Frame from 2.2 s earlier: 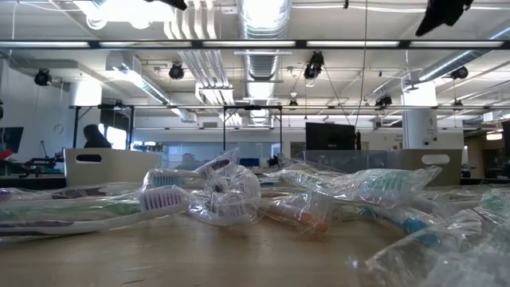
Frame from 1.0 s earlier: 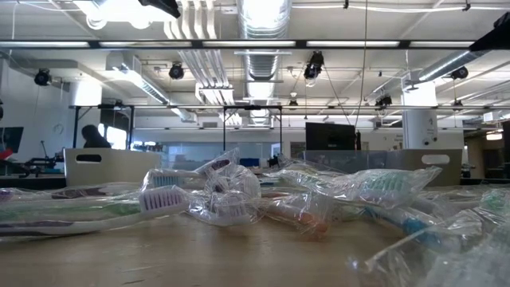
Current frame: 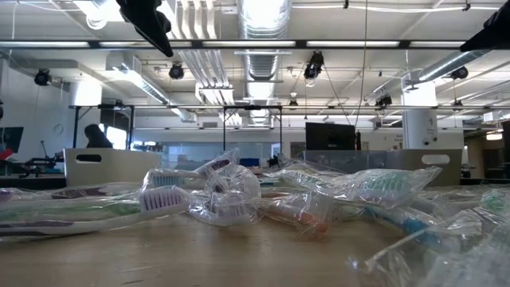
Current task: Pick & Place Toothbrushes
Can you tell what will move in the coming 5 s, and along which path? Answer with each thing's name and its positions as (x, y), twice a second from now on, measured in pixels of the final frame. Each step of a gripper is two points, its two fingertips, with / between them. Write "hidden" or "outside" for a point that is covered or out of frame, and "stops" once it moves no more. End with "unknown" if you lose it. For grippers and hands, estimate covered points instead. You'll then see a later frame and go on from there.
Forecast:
robot's left gripper: (170, 55)/(165, 48) (158, 60)/(152, 54) (160, 60)/(155, 54) (187, 51)/(180, 53) (191, 62)/(180, 65) (186, 69)/(171, 71) (186, 69)/(171, 72) (193, 62)/(179, 65) (193, 63)/(179, 65) (189, 71)/(176, 73) (189, 72)/(176, 73)
robot's right gripper: (462, 51)/(462, 51) (425, 33)/(425, 34) (381, 13)/(381, 14) (348, 32)/(348, 33) (360, 46)/(361, 46) (406, 36)/(407, 36) (424, 64)/(431, 63) (404, 73)/(423, 76) (387, 89)/(382, 95) (416, 129)/(408, 130) (448, 158)/(437, 158)

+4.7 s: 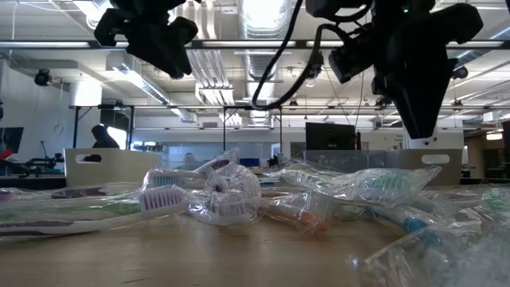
wrapped purple and white toothbrush: (453, 195) (453, 195) (454, 196) (437, 171) (400, 119) (328, 22) hidden hidden hidden hidden hidden
robot's left gripper: (189, 72)/(176, 73) (189, 72)/(176, 73) (189, 71)/(176, 73) (191, 71)/(177, 72) (190, 69)/(177, 68) (222, 0)/outside outside outside outside outside outside
robot's right gripper: (425, 138)/(417, 139) (460, 170)/(448, 169) (468, 211)/(459, 208) (463, 206)/(461, 206) (408, 133)/(408, 134) outside outside outside outside stops

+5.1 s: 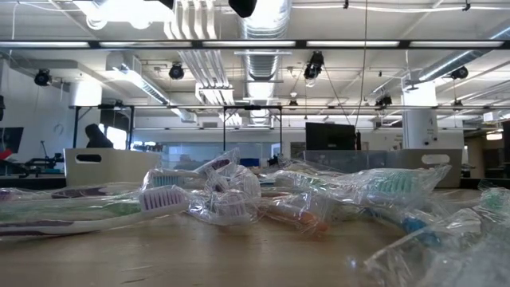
wrapped purple and white toothbrush: hidden (206, 4) (192, 21) (174, 37) (166, 39) (179, 29) (195, 24) (210, 18) (211, 18) (212, 15) (269, 26)
robot's left gripper: outside outside (177, 49)/(175, 48) (143, 61)/(141, 60) (142, 63)/(140, 61) (177, 38)/(175, 37) (204, 26)/(202, 24) (204, 28)/(203, 27) (205, 28)/(204, 27) (212, 29)/(206, 23) (212, 21)/(197, 7)
robot's right gripper: outside outside outside outside outside outside/(241, 12) (243, 3)/(253, 19) (245, 9)/(254, 21) (247, 5)/(251, 12) (249, 6)/(249, 7) (299, 16)/(299, 16)

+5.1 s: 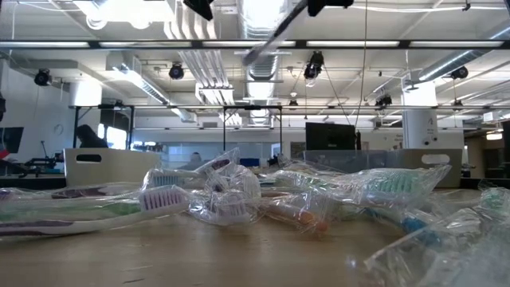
wrapped purple and white toothbrush: (283, 29) (329, 40) (354, 78) (354, 112) (347, 144) (347, 158) hidden hidden hidden hidden hidden
robot's left gripper: (208, 19)/(195, 5) (200, 11)/outside outside outside outside outside outside outside outside outside outside
robot's right gripper: (313, 15)/(313, 16) (351, 31)/(351, 32) (375, 81)/(375, 81) (367, 122)/(367, 122) (355, 148)/(356, 148) (353, 162)/(353, 163) (352, 160)/(356, 162) (350, 149)/(356, 153) (339, 88)/(340, 90) (333, 22)/(333, 22) outside

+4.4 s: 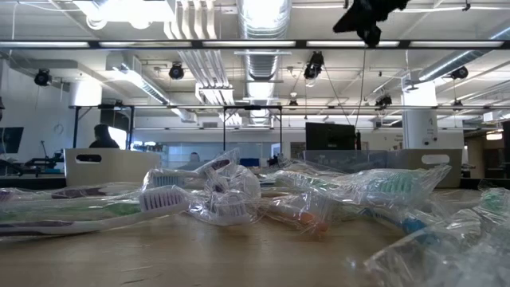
robot's left gripper: outside outside outside (152, 20)/(152, 9) (120, 55)/(106, 36) (120, 60)/(106, 33) (120, 64)/(97, 28) (119, 71)/(79, 43) (81, 81)/(39, 40) (40, 93)/(3, 50) (119, 103)/(59, 94)
robot's right gripper: (333, 31)/(333, 31) outside stops

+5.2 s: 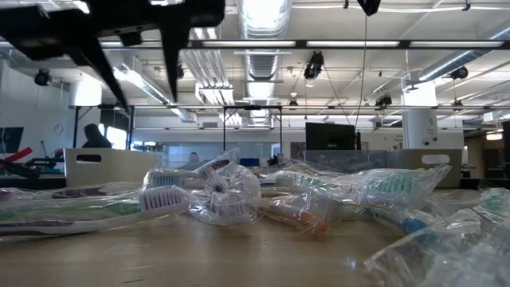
wrapped green and white toothbrush: (46, 212) (46, 212) (46, 212) (46, 212) (46, 212) (46, 212) (46, 212) (45, 195) (45, 110) hidden hidden
wrapped blue and white toothbrush: (198, 179) (198, 179) (198, 179) (198, 179) (198, 179) (198, 179) (198, 179) (197, 177) (196, 164) (194, 179) (194, 179)
robot's left gripper: (172, 97)/(127, 109) (112, 94)/(79, 105) (75, 82)/(55, 104) (13, 109)/(5, 135) (22, 135)/(15, 166) (16, 161)/(8, 182) (12, 216)/(4, 227) (8, 245)/(6, 246) (38, 97)/(35, 99) outside outside

